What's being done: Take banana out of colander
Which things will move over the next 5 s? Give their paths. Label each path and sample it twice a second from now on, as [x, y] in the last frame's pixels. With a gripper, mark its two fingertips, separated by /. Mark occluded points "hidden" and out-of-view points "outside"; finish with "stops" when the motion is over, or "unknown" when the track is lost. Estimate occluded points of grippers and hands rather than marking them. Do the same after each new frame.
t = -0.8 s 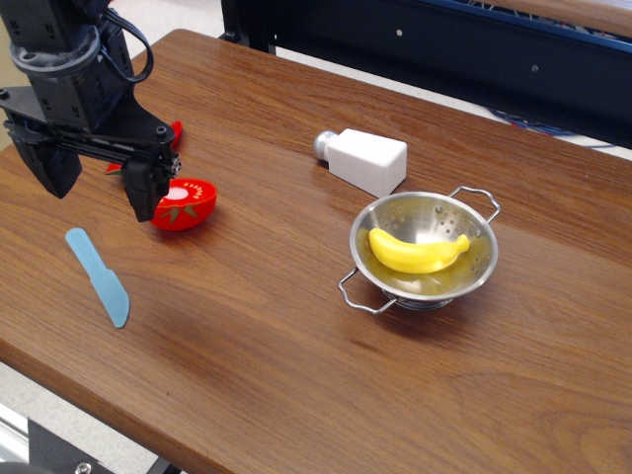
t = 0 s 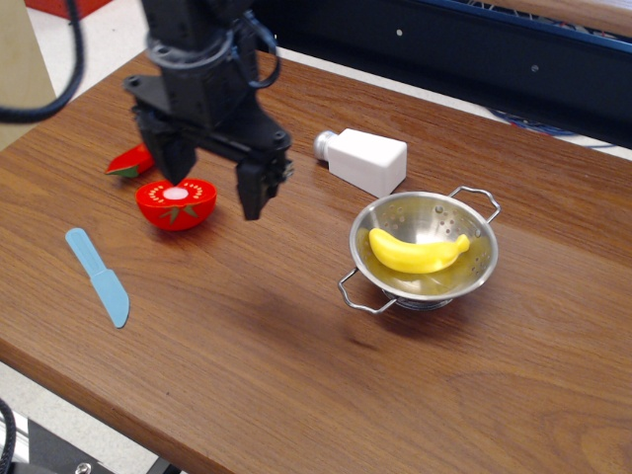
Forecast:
yellow toy banana: [417, 255] [417, 255] [417, 255] [418, 256] [419, 258] [417, 258] [420, 272] [374, 221] [328, 171] [304, 158] [294, 171]
black robot gripper: [176, 184]/[252, 218] [280, 165]/[352, 203] [353, 192]/[420, 233] [374, 214]/[440, 255] [396, 236]/[460, 276] [402, 245]/[461, 284] [415, 270]/[449, 291] [367, 218]/[405, 236] [319, 167]/[360, 181] [289, 152]/[338, 163] [270, 162]/[329, 170]

